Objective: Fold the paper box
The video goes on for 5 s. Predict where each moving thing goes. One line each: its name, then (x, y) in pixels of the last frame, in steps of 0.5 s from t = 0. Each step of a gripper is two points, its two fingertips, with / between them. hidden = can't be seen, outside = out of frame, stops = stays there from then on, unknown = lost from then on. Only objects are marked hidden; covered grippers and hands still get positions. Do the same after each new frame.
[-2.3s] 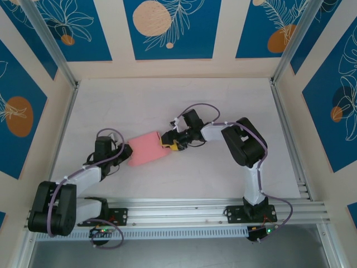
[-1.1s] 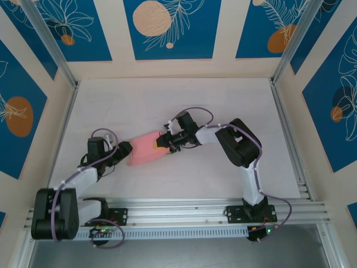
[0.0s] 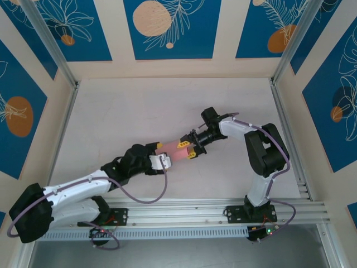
pink paper box: (172, 152) (172, 146) (170, 138) (169, 145) (168, 147) (168, 147) (167, 146) (167, 143) (169, 140) stops
robot's left gripper: (162, 147)/(166, 163) (161, 149)/(163, 153) (161, 142)/(161, 146) (160, 145)/(160, 151) (160, 145)/(161, 152) (159, 144)/(161, 152) (159, 143)/(160, 152) (159, 143)/(160, 152) (157, 142)/(159, 151) (158, 142)/(159, 149) (159, 142)/(160, 148)
robot's right gripper: (178, 148)/(182, 156) (179, 140)/(186, 152) (195, 129)/(205, 136) (187, 129)/(199, 125) (181, 133)/(189, 128) (180, 134)/(184, 132) (183, 134)/(187, 132) (182, 132)/(182, 132) (179, 127)/(179, 127) (178, 125)/(180, 125) (181, 129)/(186, 128)

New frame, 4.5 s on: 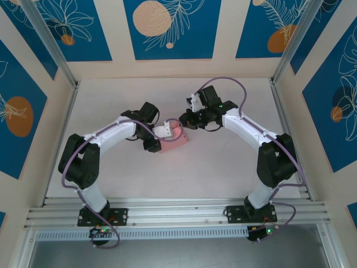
robot's left gripper: (158, 142)/(159, 149) (159, 142)/(160, 148) (159, 141)/(161, 149) (166, 132)/(168, 143) (166, 136)/(168, 144) (166, 136)/(168, 144) (167, 136)/(169, 143) (167, 136)/(169, 143) (167, 136)/(168, 143) (166, 135)/(168, 142) (165, 131)/(169, 145)
robot's right gripper: (178, 125)/(179, 125) (181, 129)/(186, 128) (183, 129)/(186, 128) (187, 134)/(189, 134) (185, 134)/(192, 133) (188, 129)/(192, 129) (186, 131)/(188, 130) stops

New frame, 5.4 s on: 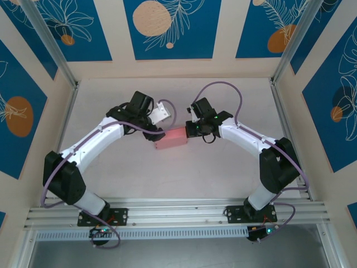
robot's left gripper: (155, 122)/(163, 134) (147, 132)/(152, 138) (150, 134)/(153, 137) (153, 133)/(153, 133) (154, 132)/(154, 132) (155, 129)/(155, 129) (154, 129)/(155, 128) (144, 139)/(154, 139) (141, 133)/(149, 137) (147, 134)/(148, 135) (150, 132)/(150, 132)

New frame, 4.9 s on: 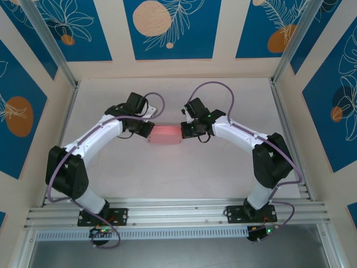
pink paper box: (165, 135) (167, 136) (168, 136) (168, 135) (169, 134) (167, 132) (167, 127) (169, 125) (173, 127) stops
robot's left gripper: (149, 131)/(149, 131) (151, 135)/(151, 135) (151, 139)/(151, 139) (154, 138)/(154, 138) (156, 137)/(156, 137) (152, 137)/(152, 137) (151, 136)/(151, 136) (153, 135)/(153, 135) (148, 139)/(160, 140) (148, 124)/(162, 128) (150, 127)/(161, 130)
robot's right gripper: (184, 133)/(184, 133) (184, 133)/(186, 133) (183, 134)/(187, 133) (183, 132)/(186, 131) (183, 131)/(185, 131) (181, 131)/(184, 131) (179, 129)/(181, 129) (180, 137)/(187, 136) (187, 139)/(197, 140) (180, 131)/(192, 134) (180, 135)/(191, 138)

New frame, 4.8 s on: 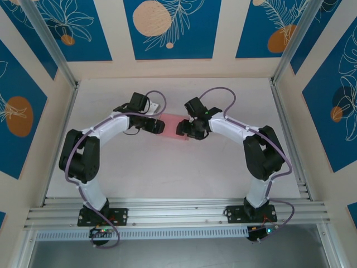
pink paper box: (175, 127) (174, 127) (172, 128) (170, 128) (172, 127) (168, 125) (167, 133) (167, 137) stops
robot's left gripper: (150, 124)/(162, 128) (152, 129)/(161, 132) (152, 133)/(162, 136) (153, 134)/(163, 137) (151, 132)/(164, 136) (166, 96)/(176, 107) (164, 113)/(171, 119) (154, 115)/(165, 124) (146, 122)/(159, 131) (148, 126)/(159, 131) (151, 127)/(159, 130)
robot's right gripper: (180, 133)/(190, 136) (179, 136)/(189, 138) (178, 139)/(187, 141) (176, 139)/(183, 141) (177, 139)/(183, 140) (178, 137)/(183, 138) (180, 141)/(185, 142) (181, 140)/(189, 140) (181, 138)/(190, 139) (176, 139)/(187, 137) (176, 142)/(187, 140)

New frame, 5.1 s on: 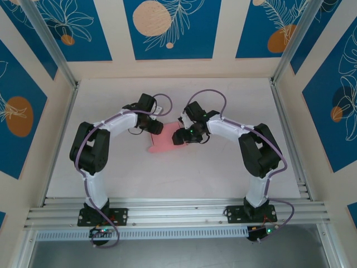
robot's right gripper: (175, 143)/(186, 141) (174, 146)/(185, 145) (174, 149)/(183, 148) (175, 149)/(183, 149) (177, 151)/(184, 150) (177, 151)/(184, 151) (175, 152)/(182, 151) (175, 152)/(184, 152) (176, 151)/(186, 150) (188, 145)/(194, 145) (190, 143)/(191, 144)

